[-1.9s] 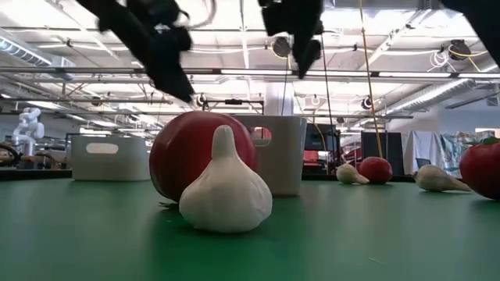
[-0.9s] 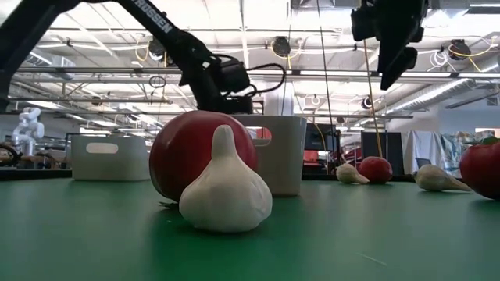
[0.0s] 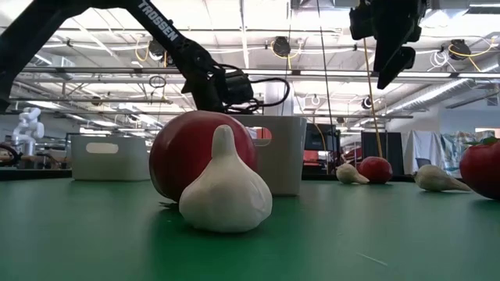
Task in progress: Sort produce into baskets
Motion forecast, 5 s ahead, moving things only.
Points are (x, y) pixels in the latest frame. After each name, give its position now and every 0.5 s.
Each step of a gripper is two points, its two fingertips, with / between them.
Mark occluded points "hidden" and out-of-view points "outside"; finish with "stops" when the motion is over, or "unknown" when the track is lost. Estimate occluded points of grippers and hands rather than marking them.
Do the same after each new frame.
yellow produce piece: hidden (200, 118) (153, 122) (133, 134) (130, 139) (129, 141) hidden hidden hidden hidden hidden
robot's left gripper: (234, 173)/(231, 176) (210, 134)/(209, 133) (149, 119)/(151, 117) (124, 138)/(129, 138) (124, 141)/(128, 143) (123, 143)/(128, 145) (122, 140)/(129, 141) (173, 107)/(179, 99) (185, 79)/(166, 57) outside outside
robot's right gripper: (376, 73)/(379, 90) (370, 71)/(376, 89) (358, 67)/(365, 85) (357, 66)/(364, 85) (344, 63)/(351, 81) (293, 31)/(299, 54) (283, 55)/(291, 75) (315, 76)/(321, 94) (334, 73)/(334, 92) (316, 63)/(313, 82) (306, 57)/(304, 76)

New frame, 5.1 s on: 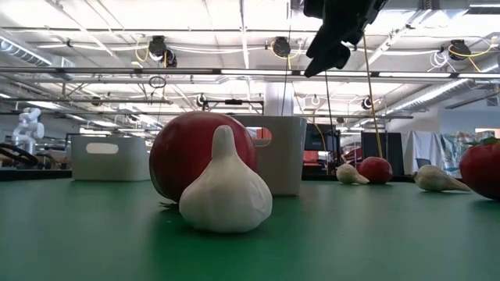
white garlic bulb: hidden hidden hidden hidden hidden (243, 101) (254, 106) hidden hidden hidden hidden
robot's left gripper: outside outside outside outside (77, 85)/(59, 75) (225, 95)/(225, 88) (252, 118)/(254, 109) (256, 116)/(259, 103) (264, 89)/(266, 80) (328, 60)/(340, 44) (413, 82)/(435, 71)
robot's right gripper: (306, 57)/(304, 76) (306, 57)/(304, 76) (306, 57)/(304, 76) (307, 57)/(304, 76) (309, 59)/(307, 78) (335, 76)/(338, 95) (349, 80)/(356, 99) (349, 80)/(356, 99) (365, 67)/(372, 86) (418, 48)/(428, 68) (438, 35)/(450, 59)

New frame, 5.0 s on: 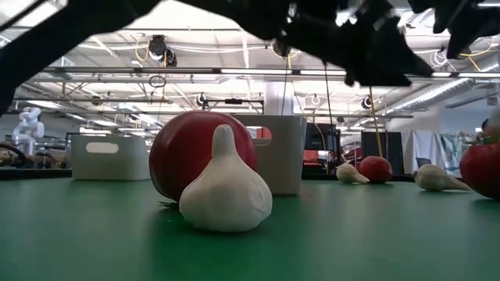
cream garlic bulb: (438, 179) (438, 179) (438, 179) (438, 179) (438, 179) (439, 178) (431, 172) (356, 125) (280, 77) hidden hidden
robot's left gripper: (413, 82)/(435, 71) (435, 140)/(461, 142) (431, 162)/(457, 170) (431, 165)/(458, 175) (432, 176)/(459, 188) (434, 175)/(458, 184) (434, 176)/(451, 183) (387, 126)/(397, 126) (281, 79)/(278, 68) (228, 98)/(224, 87) (219, 121)/(212, 111)
robot's right gripper: (438, 35)/(450, 59) (465, 25)/(483, 51) (465, 25)/(484, 51) (464, 25)/(484, 51) (464, 25)/(484, 51) (465, 25)/(484, 51) (464, 25)/(483, 51) (448, 32)/(464, 55) (410, 36)/(425, 56) (369, 45)/(381, 59) (331, 67)/(337, 78)

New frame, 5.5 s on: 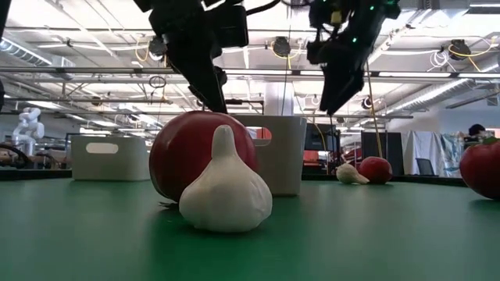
cream garlic bulb: (350, 174) (350, 174) (356, 175) (365, 175) (374, 176) (374, 175) (357, 147) (287, 67) (264, 72) hidden hidden
red tomato: (375, 170) (375, 170) (375, 170) (380, 170) (387, 170) stops
robot's left gripper: (224, 118)/(217, 105) (201, 91)/(200, 80) (202, 65)/(208, 54) (202, 65)/(210, 53) (202, 65)/(210, 53) (203, 65)/(209, 53) (202, 64)/(208, 50) (175, 50)/(172, 37) (170, 44)/(160, 21) (184, 30)/(174, 4) (194, 28)/outside
robot's right gripper: (321, 112)/(328, 116) (323, 142)/(336, 143) (333, 173)/(343, 169) (354, 178)/(361, 170) (362, 178)/(370, 171) (366, 184)/(373, 178) (353, 158)/(358, 157) (273, 58)/(283, 74) (246, 73)/(261, 91) (253, 84)/(273, 106) (256, 82)/(274, 108)

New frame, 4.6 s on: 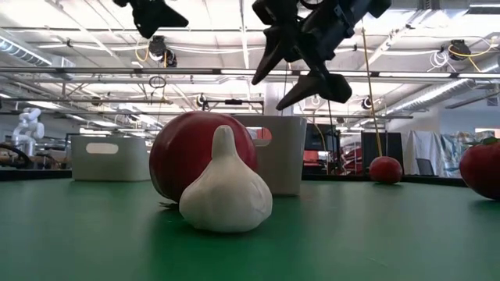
robot's left gripper: (188, 25)/outside (196, 32)/(195, 3) (212, 44)/(215, 15) (211, 50)/(215, 21) (207, 58)/(212, 33) (202, 64)/(207, 40) (201, 64)/(205, 41) (190, 66)/(189, 38) (169, 58)/(158, 32) (167, 56)/(151, 29) (184, 34)/(170, 1)
robot's right gripper: (254, 85)/(276, 108) (256, 83)/(274, 109) (255, 98)/(271, 114) (255, 137)/(270, 146) (247, 155)/(262, 158) (251, 179)/(267, 179) (254, 180)/(265, 180) (249, 141)/(260, 144) (227, 102)/(242, 109) (235, 96)/(255, 104) (234, 95)/(263, 106)

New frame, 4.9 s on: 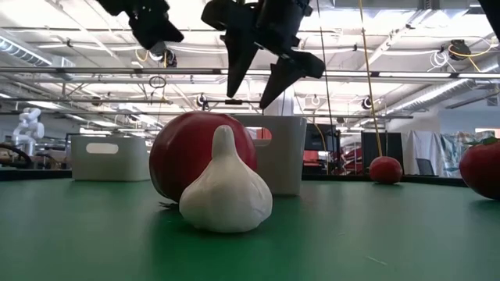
white garlic bulb: (226, 188) (226, 188) (226, 188) (226, 188) (226, 188) (225, 188) (228, 168) (247, 63) (236, 65) (228, 100) (235, 110)
robot's left gripper: (181, 40)/(166, 10) (171, 25)/outside outside (258, 81)/outside (234, 144)/(207, 138) (227, 161)/(208, 162) (234, 151)/(225, 149) (256, 26)/(255, 24) (241, 32)/(241, 32) (228, 93)/(228, 93) (224, 110)/(223, 110)
robot's right gripper: (232, 95)/(261, 106) (274, 76)/(295, 86) (380, 11)/(376, 34) outside/(450, 6) outside/(424, 14) outside/(403, 23) (401, 0)/(398, 25) (399, 2)/(396, 26) (343, 31)/(358, 47) (313, 61)/(337, 71) (351, 71)/(377, 74)

